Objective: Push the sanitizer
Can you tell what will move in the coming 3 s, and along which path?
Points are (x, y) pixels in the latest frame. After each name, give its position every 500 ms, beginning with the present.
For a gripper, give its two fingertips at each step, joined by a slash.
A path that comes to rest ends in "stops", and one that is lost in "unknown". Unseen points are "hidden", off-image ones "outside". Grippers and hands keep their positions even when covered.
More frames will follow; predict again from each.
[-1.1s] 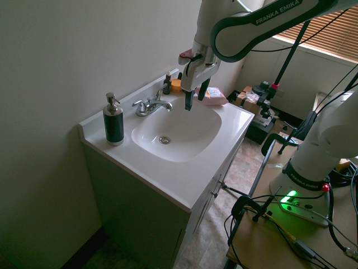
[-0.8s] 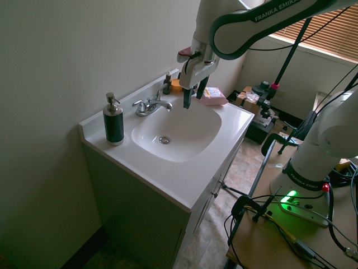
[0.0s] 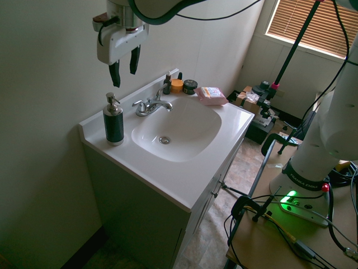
robot gripper: (117, 86)/(133, 73) (104, 87)/(116, 78) (108, 88)/(112, 85) (111, 94)/(112, 92) (111, 97)/(113, 96) (122, 97)/(123, 96) (156, 93)/(158, 92)

